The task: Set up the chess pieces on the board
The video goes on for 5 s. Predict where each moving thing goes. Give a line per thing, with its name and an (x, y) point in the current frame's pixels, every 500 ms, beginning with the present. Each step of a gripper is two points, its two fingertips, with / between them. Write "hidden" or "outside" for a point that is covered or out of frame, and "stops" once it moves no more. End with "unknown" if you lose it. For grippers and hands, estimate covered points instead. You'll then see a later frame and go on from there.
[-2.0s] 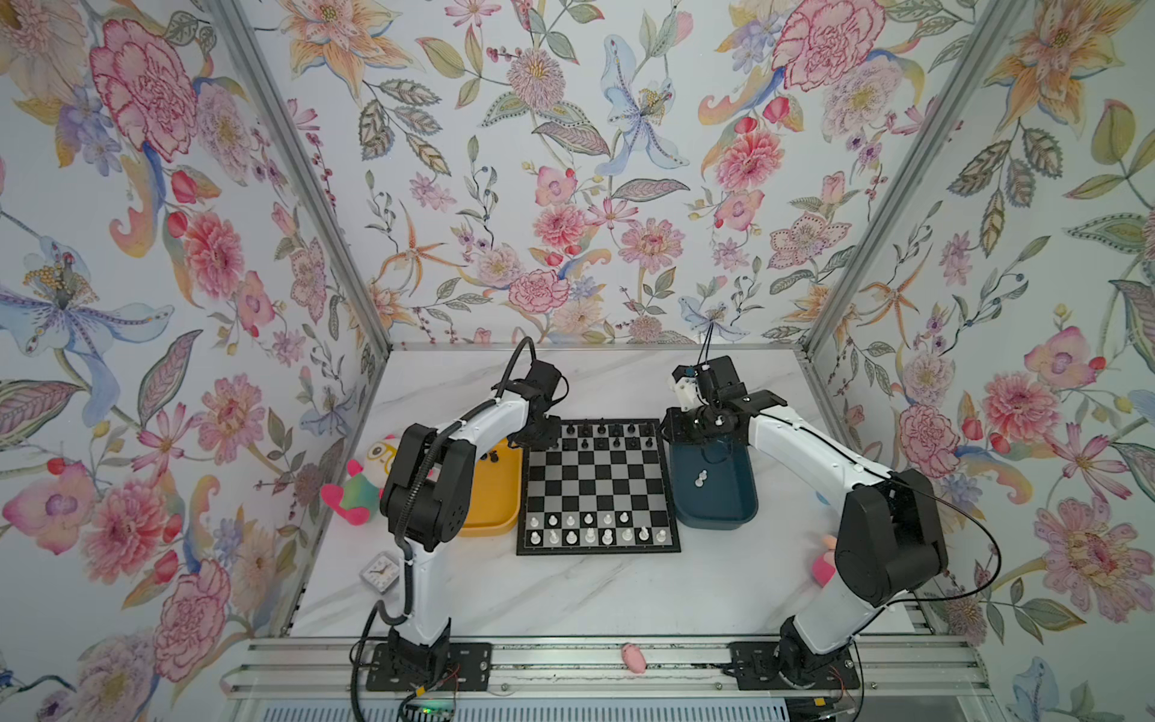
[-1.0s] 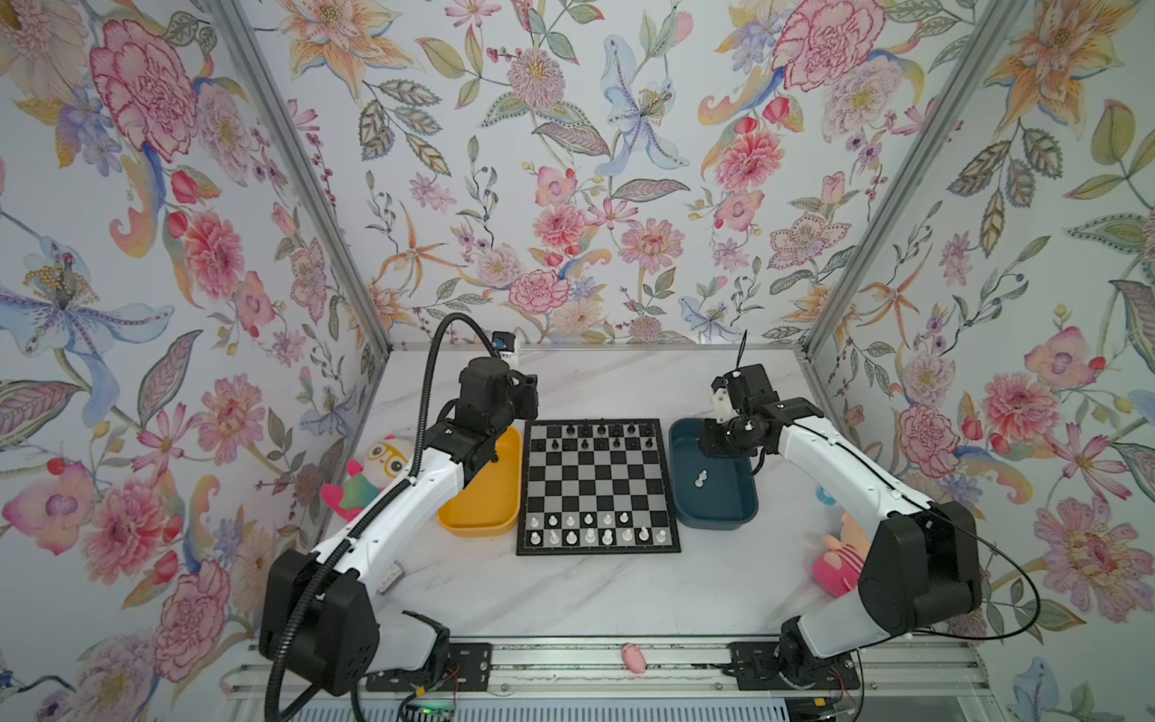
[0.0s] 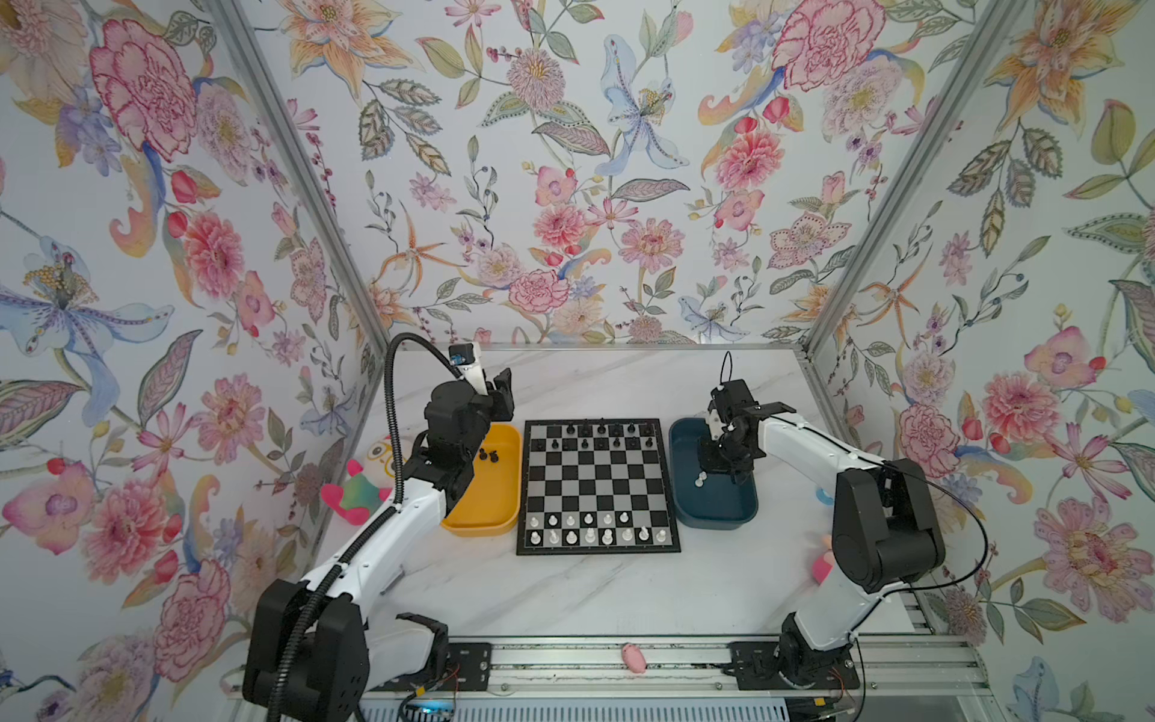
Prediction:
robot's right gripper: (703, 468)/(712, 469) (701, 474)/(710, 475) (700, 475)/(708, 475) (700, 477)/(706, 477) (699, 476)/(705, 477) (699, 476)/(706, 477) (699, 475)/(706, 475) (700, 473)/(704, 474) (702, 466)/(704, 466) (683, 456)/(685, 456) (650, 489)/(652, 488)

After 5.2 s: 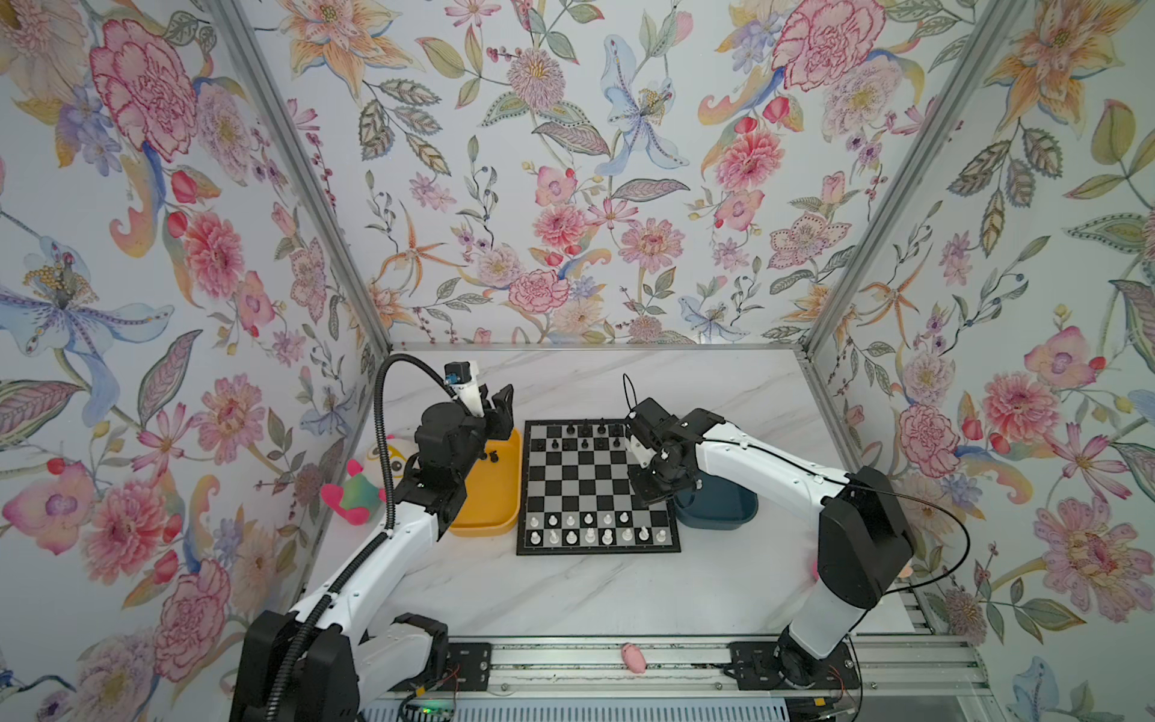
robot's right gripper: (644, 498)/(646, 497) (643, 511)/(645, 510) (643, 518)/(645, 517) (641, 519)/(645, 518) (639, 520)/(645, 518) (638, 519)/(646, 517) (639, 499)/(648, 496) (693, 462)/(705, 460) (701, 472)/(711, 471) (696, 477)/(706, 476) (695, 481)/(704, 480)

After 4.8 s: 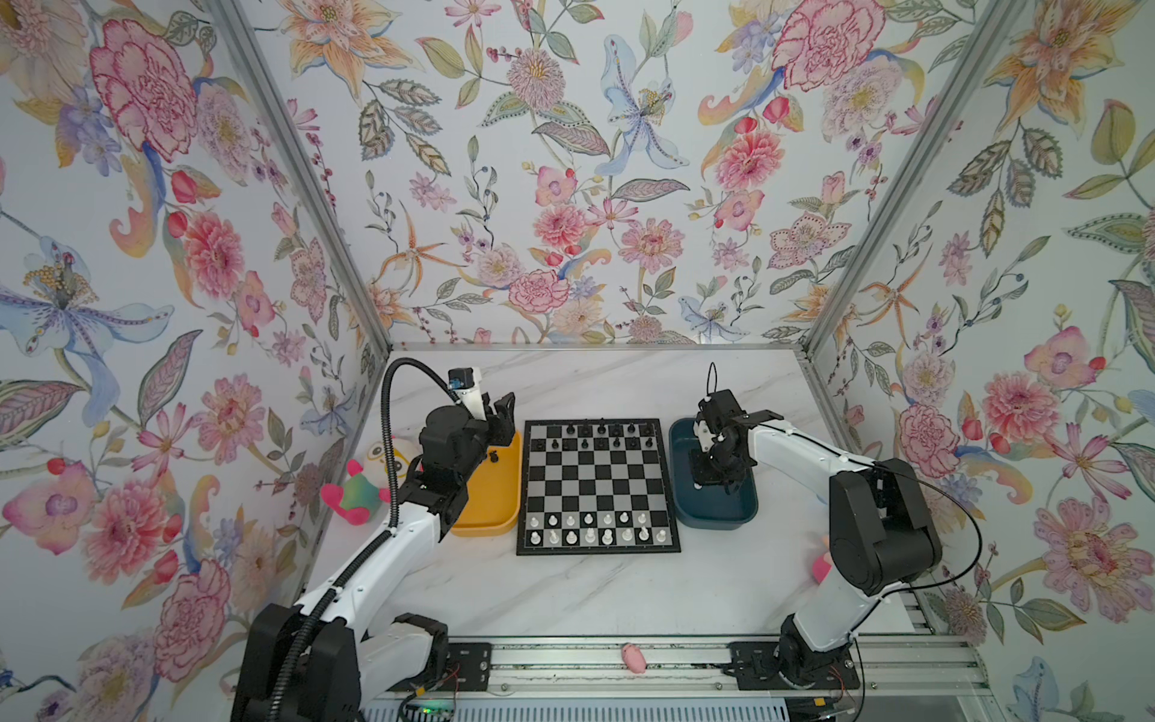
robot's right gripper: (695, 480)/(705, 480) (695, 482)/(703, 482) (695, 483)/(702, 483) (696, 484)/(700, 484) (700, 482)/(702, 482) (693, 474)/(696, 474) (667, 492)/(670, 491) (659, 508)/(662, 507) stops

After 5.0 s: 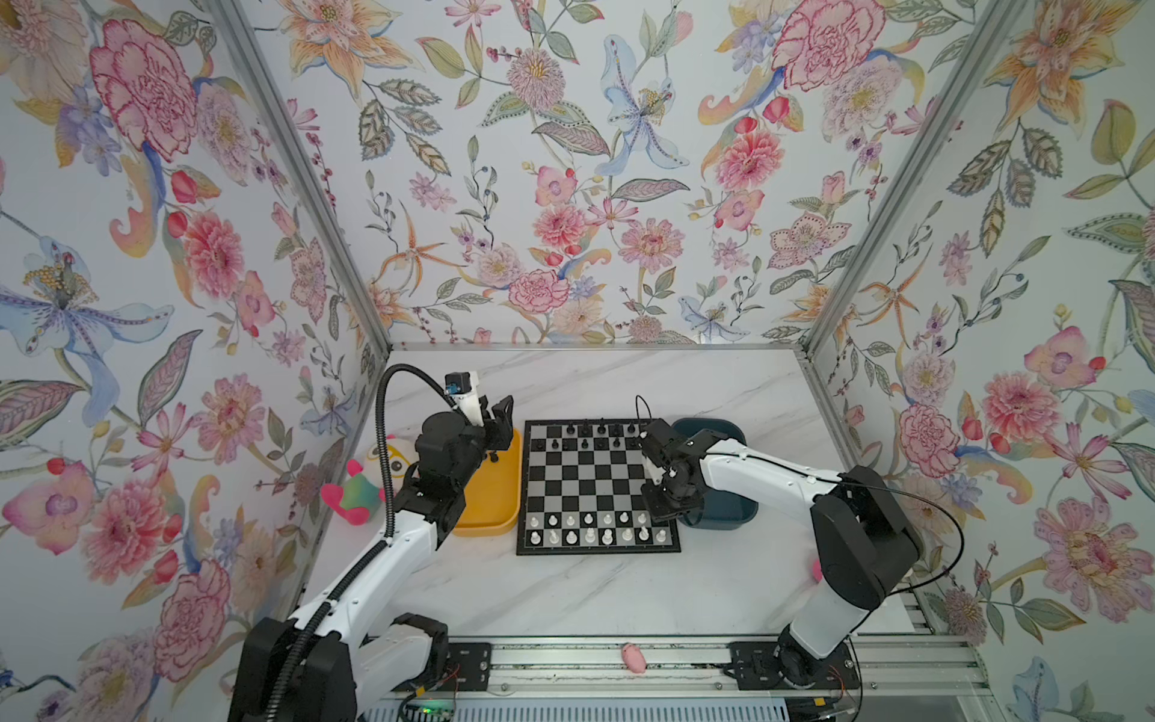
robot's left gripper: (487, 399)/(511, 399) (487, 399)/(511, 399) (487, 399)/(511, 399) (478, 398)/(503, 396) (464, 437)/(490, 434) (466, 449)/(487, 446) (480, 450)/(499, 447) (482, 454)/(500, 451) (487, 450)/(503, 448) stops
robot's right gripper: (657, 516)/(661, 515) (654, 518)/(663, 516) (655, 490)/(666, 488) (673, 440)/(686, 438) (668, 434)/(680, 434) (678, 438)/(690, 438) (675, 440)/(686, 441) stops

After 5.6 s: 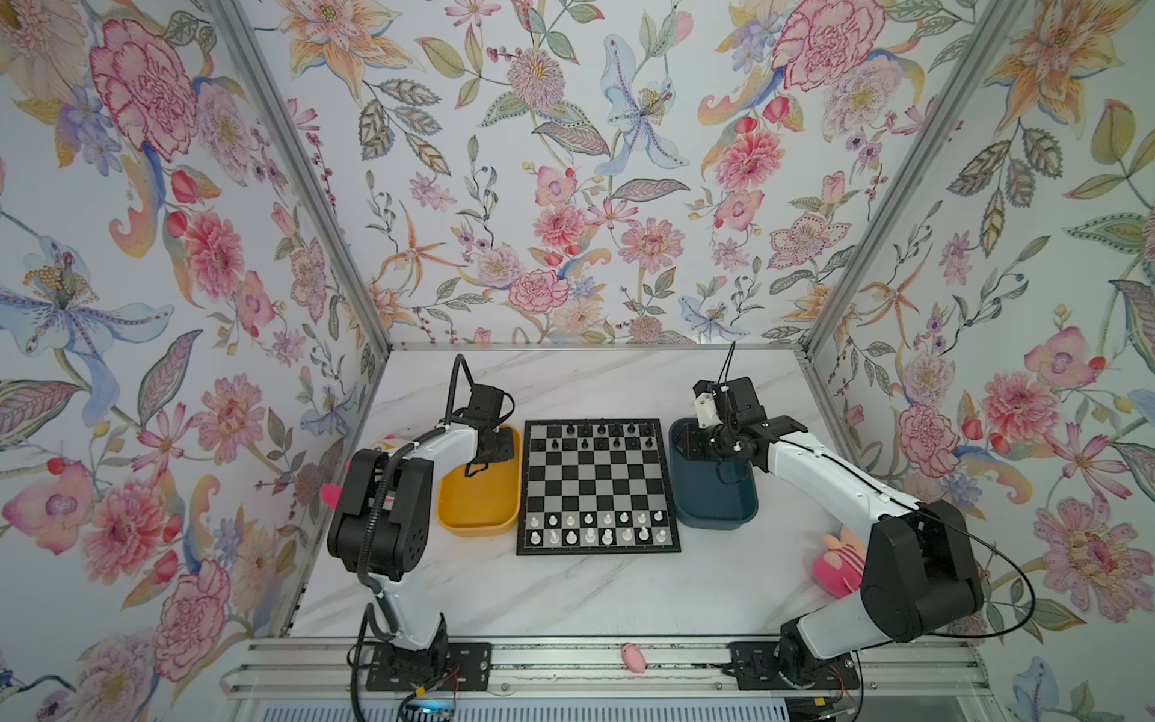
robot's left gripper: (492, 451)/(503, 450) (492, 452)/(501, 451) (493, 454)/(497, 453) (496, 450)/(499, 450) (520, 396)/(524, 396) (542, 409)/(545, 409) (549, 417)/(553, 418) (552, 423)/(555, 423) stops

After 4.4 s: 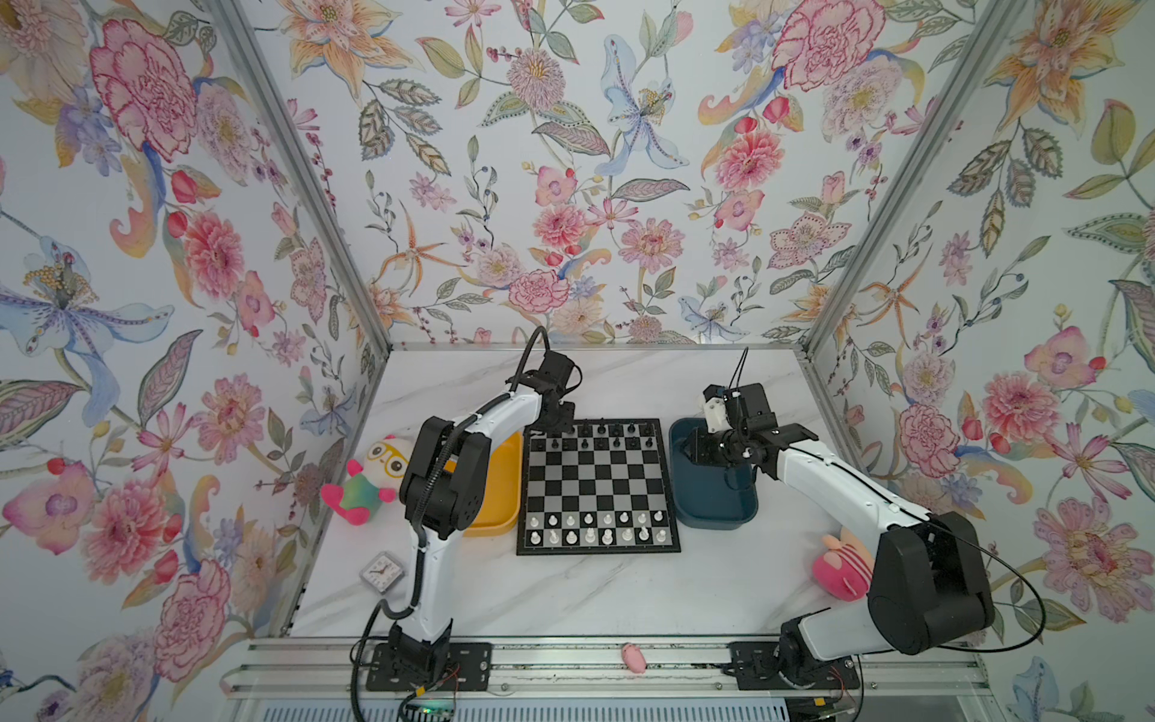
robot's left gripper: (556, 424)/(558, 424) (555, 424)/(559, 424) (552, 424)/(561, 425) (553, 411)/(563, 413) (526, 386)/(538, 387) (471, 438)/(484, 437) (473, 448)/(486, 446) stops

